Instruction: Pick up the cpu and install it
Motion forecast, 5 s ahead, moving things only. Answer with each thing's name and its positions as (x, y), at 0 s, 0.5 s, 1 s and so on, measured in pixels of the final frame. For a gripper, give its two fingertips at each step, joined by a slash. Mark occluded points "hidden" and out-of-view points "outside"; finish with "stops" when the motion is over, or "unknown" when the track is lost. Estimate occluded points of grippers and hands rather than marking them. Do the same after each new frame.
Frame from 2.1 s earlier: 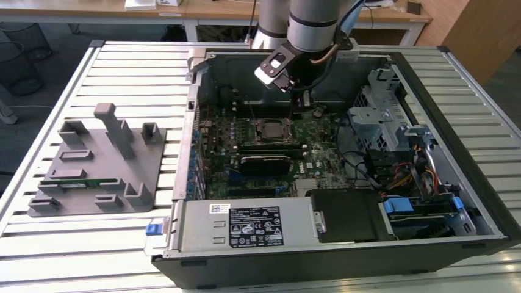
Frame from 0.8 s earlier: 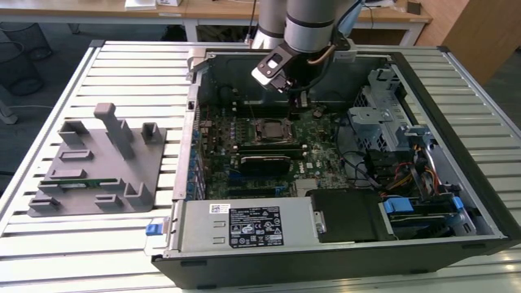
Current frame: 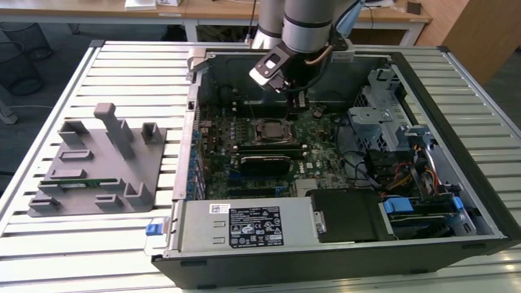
metal CPU socket lever: (287, 113) (286, 113) (285, 113) (285, 113) (284, 113) (283, 114) (281, 114) (280, 115) (278, 117) stops
gripper: (290, 123)/(290, 122) (289, 123)/(289, 123) (288, 123)/(288, 123) (287, 123)/(287, 123) (286, 123)/(286, 123) (284, 123)/(284, 123) (282, 124)/(282, 124) (278, 126)/(278, 126) (271, 129)/(271, 129) (267, 130)/(267, 130) (265, 131)/(265, 131)

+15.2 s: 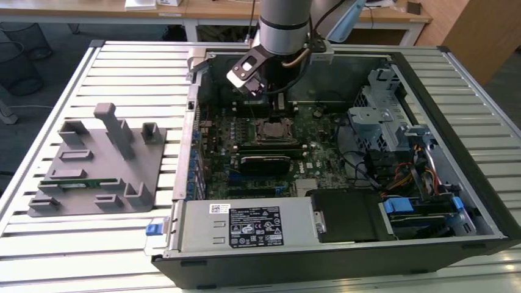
gripper: (274, 125)/(274, 125) (274, 125)/(274, 124) (274, 124)/(274, 123) (274, 119)/(274, 119) (275, 116)/(275, 115) stops

